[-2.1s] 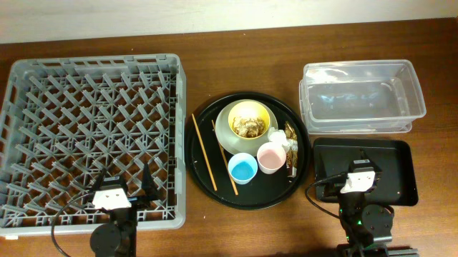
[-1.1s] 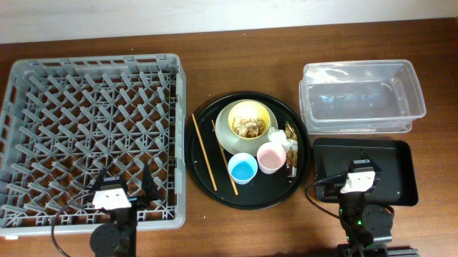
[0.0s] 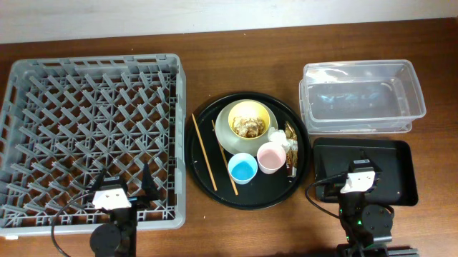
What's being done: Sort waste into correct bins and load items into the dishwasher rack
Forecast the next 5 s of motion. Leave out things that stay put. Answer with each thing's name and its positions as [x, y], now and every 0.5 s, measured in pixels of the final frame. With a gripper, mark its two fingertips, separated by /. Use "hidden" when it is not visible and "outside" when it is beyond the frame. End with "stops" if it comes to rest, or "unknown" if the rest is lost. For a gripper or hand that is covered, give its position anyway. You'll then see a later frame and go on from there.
blue cup: [243, 168] [243, 168] [243, 168] [243, 168] [243, 168] [243, 168] [251, 160] [272, 139] [293, 119] [269, 126] [245, 134]
robot's left gripper: [107, 170]/[145, 164] [107, 170]/[145, 164] [107, 170]/[145, 164] [106, 170]/[144, 164] [106, 170]/[144, 164] [106, 170]/[144, 164] [106, 170]/[144, 164] [106, 170]/[144, 164] [116, 163]/[155, 163] [188, 125]/[191, 147] [221, 131]/[216, 154]
robot's right gripper: [321, 154]/[360, 150] [317, 153]/[353, 150] [332, 145]/[371, 146] [332, 125]/[343, 127] [251, 166]/[269, 159] [217, 182]/[231, 172] [223, 180]/[229, 176] [225, 174]/[225, 174] [287, 125]/[287, 124] [270, 132]/[270, 132] [261, 135]/[261, 134]

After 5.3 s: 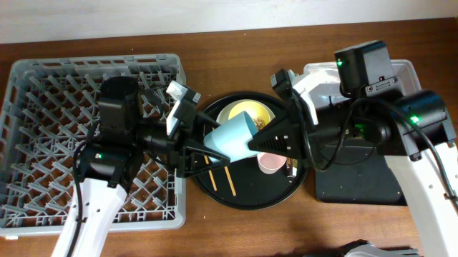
blue cup: [231, 138] [211, 119] [124, 72] [122, 74] [141, 93] [154, 106] [158, 107] stops
pink cup: [271, 158] [271, 158] [271, 158] [271, 158] [271, 158] [271, 158] [271, 158] [271, 158] hidden hidden [258, 114]
crumpled white napkin: hidden [280, 141] [279, 140] [278, 139] [278, 139] [278, 139] [278, 139] [278, 139] hidden hidden [266, 151]
gold and brown wrapper: [291, 149] [291, 149] [291, 149] [291, 149] [291, 149] [291, 149] [291, 149] [291, 149] [291, 149] [292, 154] [293, 159]
wooden chopstick: [204, 152] [204, 152] [204, 152] [204, 152] [204, 152] [204, 152] [204, 152] [204, 152] [204, 152] [204, 147] [204, 142]
robot's left gripper: [233, 136]/[227, 161] [211, 116]/[208, 134] [107, 53]/[109, 48] [118, 90]/[140, 84] [148, 108]/[168, 106] [137, 109]/[172, 106] [118, 108]/[161, 104] [124, 119]/[164, 116] [124, 119]/[164, 116] [135, 118]/[173, 116] [206, 96]/[211, 112]
robot's right gripper: [250, 146]/[250, 146] [270, 133]/[274, 106] [287, 133]/[305, 116] [291, 133]/[315, 116] [292, 133]/[316, 116] [292, 133]/[316, 116] [294, 137]/[302, 132] [256, 159]/[265, 155] [257, 164]/[263, 161] [256, 157]/[256, 157] [257, 125]/[257, 125]

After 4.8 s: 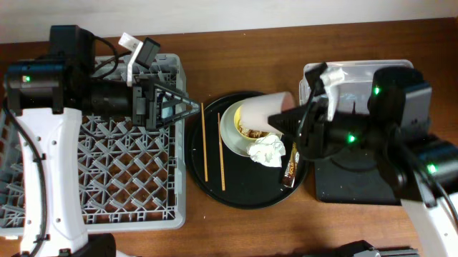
pink cup: [267, 112] [244, 116] [202, 121] [154, 127] [147, 138] [159, 145] stops
crumpled white napkin: [266, 151] [266, 151] [266, 151] [266, 151] [266, 151] [266, 151] [268, 153] [281, 130] [308, 89] [326, 81] [338, 101]
robot's left gripper: [186, 96]/[197, 105] [226, 104]/[228, 124] [239, 119]/[240, 134] [128, 123]/[152, 120] [136, 143]/[158, 139] [132, 144]/[167, 137] [85, 109]/[124, 94] stops
robot's right gripper: [272, 121]/[272, 121] [257, 130]/[257, 130] [259, 134]/[254, 120] [276, 136]/[303, 132] [279, 147]/[311, 142] [279, 147]/[310, 142] [256, 149]/[281, 143] [269, 155]/[269, 155] [334, 99]/[337, 100] [321, 119]/[327, 121] [282, 166]/[294, 167]

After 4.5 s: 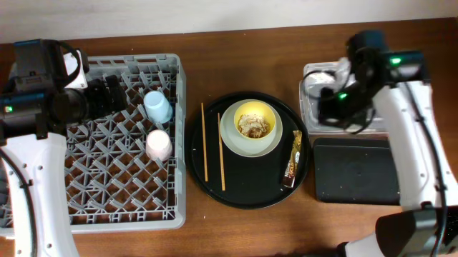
crumpled white napkin: [326, 81] [338, 101] [346, 114] [346, 114] [346, 114] [346, 114] [346, 114] [346, 114] [346, 114] [346, 114] hidden
gold and brown wrapper: [293, 159] [293, 159] [300, 149] [317, 124] [334, 99] [334, 99] [334, 99] [334, 99] [334, 99] [334, 99] hidden
yellow bowl: [254, 121] [254, 121] [254, 121] [254, 121] [254, 121] [254, 121] [254, 121] [254, 121] [257, 122] [292, 131] [340, 143]
food scraps: [253, 126] [253, 126] [253, 126] [253, 126] [253, 126] [253, 126] [253, 126] [253, 126] hidden [293, 136] [344, 154]
robot's right gripper: [321, 119]/[327, 121] [282, 166]/[294, 167] [294, 173]/[294, 173] [335, 94]/[335, 94] [325, 91]/[365, 102] [377, 109]/[417, 130] [273, 109]/[299, 106] [227, 125]/[240, 119] [236, 135]/[241, 133] [268, 135]/[268, 134] [336, 134]/[336, 134]

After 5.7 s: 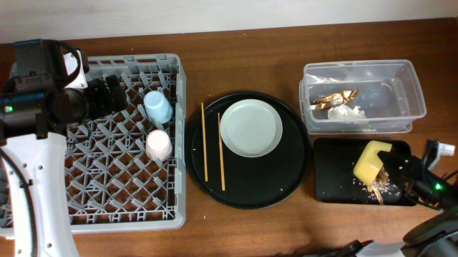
yellow bowl: [372, 162] [369, 149] [365, 135] [338, 141] [296, 158] [254, 176] [254, 176] [254, 176] [254, 176] [245, 167] [197, 121]
robot's left gripper: [85, 109]/[124, 94] [85, 109]/[124, 94] [85, 109]/[124, 94] [85, 109]/[124, 94] [85, 109]/[124, 94] [85, 109]/[124, 94] [81, 94]/[120, 79] [219, 142]/[237, 145] [269, 182]/[276, 187] [268, 188]/[273, 192] [270, 165]/[270, 165]
robot's right gripper: [378, 153]/[378, 153] [379, 155]/[379, 155] [390, 140]/[390, 140] [277, 128]/[277, 128] [240, 167]/[241, 167] [288, 138]/[299, 137] [379, 132]/[418, 154] stops

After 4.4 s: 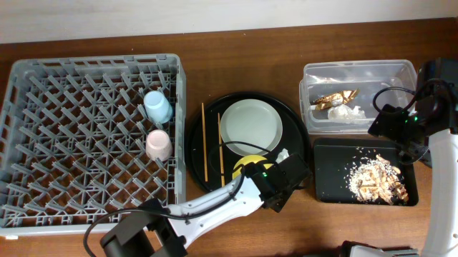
yellow bowl: [254, 176] [206, 130] [159, 84] [139, 94] [120, 104] [116, 106] stops
robot's left gripper: [269, 188]/[273, 191] [272, 186]/[272, 186] [170, 83]/[170, 83] [116, 79]/[116, 79] [64, 72]/[76, 61] [225, 141]/[243, 147] [257, 137]/[278, 147] [273, 147]/[284, 154] [223, 135]/[248, 145] [206, 155]/[217, 155] [204, 155]/[212, 155]

